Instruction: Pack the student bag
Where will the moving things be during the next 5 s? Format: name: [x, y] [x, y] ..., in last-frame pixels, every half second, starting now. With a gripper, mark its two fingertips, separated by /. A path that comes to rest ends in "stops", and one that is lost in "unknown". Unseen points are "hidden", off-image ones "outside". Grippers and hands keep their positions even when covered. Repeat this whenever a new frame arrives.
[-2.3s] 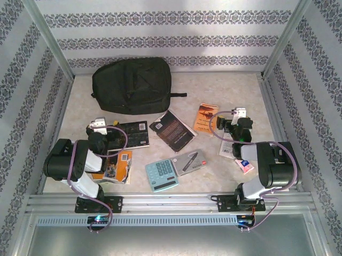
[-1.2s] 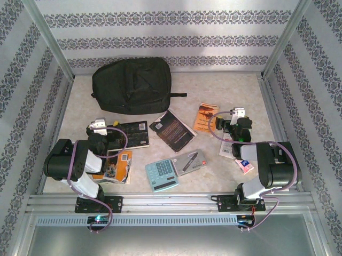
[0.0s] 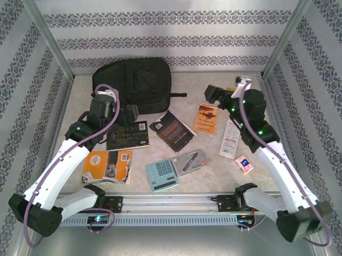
black backpack: [133, 86] [133, 86] [133, 86] [136, 86] [141, 80] [149, 80] [157, 100] [165, 119] stops
robot's left gripper: [112, 111]/[133, 109] [93, 115]/[107, 102] [99, 107]/[104, 98] [108, 99]/[108, 98] [112, 85]/[112, 84] [125, 79]/[125, 78] [134, 112]/[135, 111] [136, 134]/[142, 130] [137, 132]/[147, 135] [157, 138]/[168, 144] [165, 136]/[173, 140]
robot's right gripper: [207, 86]/[224, 90] [195, 106]/[205, 112] [201, 107]/[210, 112] [202, 108]/[207, 111] [200, 107]/[204, 109] [200, 111]/[207, 113] [186, 114]/[196, 117] [183, 122]/[193, 124] [187, 124]/[199, 124] [190, 128]/[200, 128] [193, 129]/[202, 129]

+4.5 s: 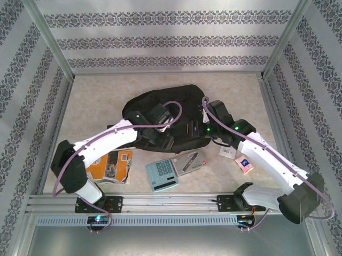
black backpack: [168, 119] [168, 119] [168, 119] [167, 119] [166, 119] [166, 119] [169, 117] [175, 114] [176, 107] [166, 106] [164, 106]
robot's left gripper: [157, 138]/[168, 144] [164, 136]/[173, 140] [168, 139]/[171, 140] [168, 135]/[169, 135] [160, 136]/[160, 136] [161, 134]/[161, 134] [158, 133]/[158, 133] [149, 130]/[149, 130] [146, 127]/[146, 127] [153, 126]/[153, 126] [153, 127]/[154, 127]
robot's right gripper: [190, 128]/[200, 128] [193, 129]/[202, 129] [192, 128]/[201, 129] [193, 127]/[202, 128] [186, 129]/[194, 132] [181, 137]/[190, 147] [187, 137]/[187, 138] [196, 131]/[196, 131] [202, 116]/[207, 120] [186, 101]/[195, 106] [169, 123]/[177, 131]

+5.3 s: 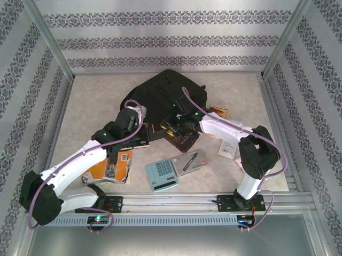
robot's left gripper: [152, 128]/[152, 128] [145, 127]/[146, 127] [148, 131]/[157, 131] [155, 125]/[165, 128] [156, 117]/[167, 119] [165, 121]/[168, 122] [159, 122]/[165, 123] [161, 126]/[161, 126] [155, 124]/[156, 124] [145, 122]/[146, 122] [132, 119]/[132, 119]
robot's right gripper: [163, 127]/[168, 131] [171, 128]/[171, 128] [171, 128]/[171, 129] [169, 128]/[169, 128] [166, 127]/[166, 127] [167, 126]/[167, 126] [167, 126]/[167, 126] [167, 126]/[167, 126] [167, 124]/[167, 124] [168, 122]/[168, 123] [177, 121]/[178, 121]

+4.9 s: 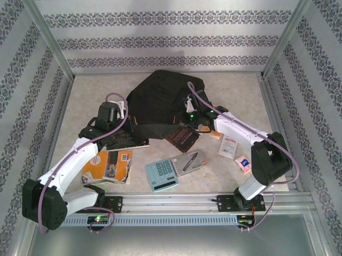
black backpack: [164, 105] [159, 103] [153, 106] [153, 107] [153, 107] [153, 107] [153, 107] [153, 107] [155, 106] [156, 105] [158, 106]
robot's left gripper: [133, 120]/[133, 120] [136, 118]/[137, 118] [160, 128]/[160, 128] [163, 127]/[163, 127] [164, 125]/[164, 125] [166, 124]/[166, 124] [164, 126]/[164, 126] [161, 126]/[161, 126] [153, 124]/[154, 124] [156, 121]/[156, 121] [170, 124]/[170, 124]
robot's right gripper: [176, 122]/[176, 122] [177, 108]/[177, 108] [181, 101]/[198, 103] [201, 113]/[205, 116] [182, 123]/[185, 125] [172, 125]/[179, 131] [175, 125]/[175, 125] [178, 123]/[178, 123] [184, 120]/[184, 120] [181, 113]/[191, 119] [179, 117]/[190, 129]

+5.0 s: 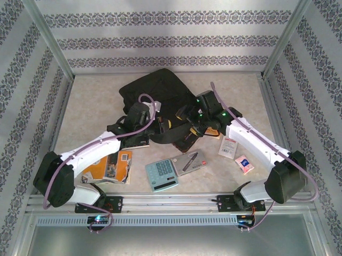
black backpack: [158, 106] [160, 108] [160, 108] [160, 106] [161, 103] [160, 102] [155, 101] [148, 104] [145, 117] [144, 122] [144, 122]
robot's left gripper: [170, 124]/[170, 124] [178, 123]/[178, 123] [171, 123]/[171, 123] [158, 120]/[158, 120] [145, 116]/[146, 116] [135, 112]/[135, 112] [122, 104]/[126, 101] [101, 104]/[111, 99] [128, 113]/[139, 113] [153, 125]/[164, 128] [170, 133]/[180, 139]
robot's right gripper: [179, 117]/[190, 129] [183, 123]/[187, 129] [185, 125]/[185, 125] [184, 123]/[184, 123] [184, 119]/[184, 119] [187, 116]/[187, 116] [184, 110]/[184, 110] [159, 110]/[159, 110] [163, 141]/[171, 141] [184, 130]/[195, 135] [194, 130]/[202, 135]

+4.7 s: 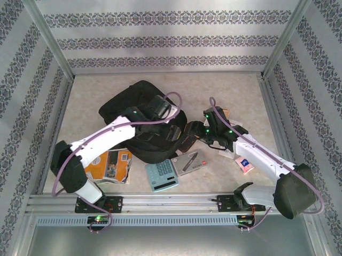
black backpack: [144, 122] [144, 122] [144, 122] [144, 122] [144, 122] [145, 122] [144, 120] [133, 113] [123, 116] [128, 130] [130, 129]
robot's left gripper: [166, 128]/[176, 134] [171, 133]/[180, 139] [175, 137]/[175, 137] [175, 136]/[175, 136] [172, 133]/[173, 133] [167, 123]/[167, 123] [154, 104]/[155, 104] [131, 83]/[131, 83] [119, 87]/[120, 87] [132, 104]/[132, 104] [143, 105]/[143, 105]
robot's right gripper: [187, 130]/[197, 135] [196, 131]/[204, 136] [196, 132]/[202, 136] [183, 129]/[191, 136] [178, 127]/[180, 129] [182, 133]/[182, 133] [187, 124]/[187, 124] [171, 107]/[171, 107] [162, 110]/[163, 110] [166, 115]/[181, 119] [196, 138]/[212, 151]

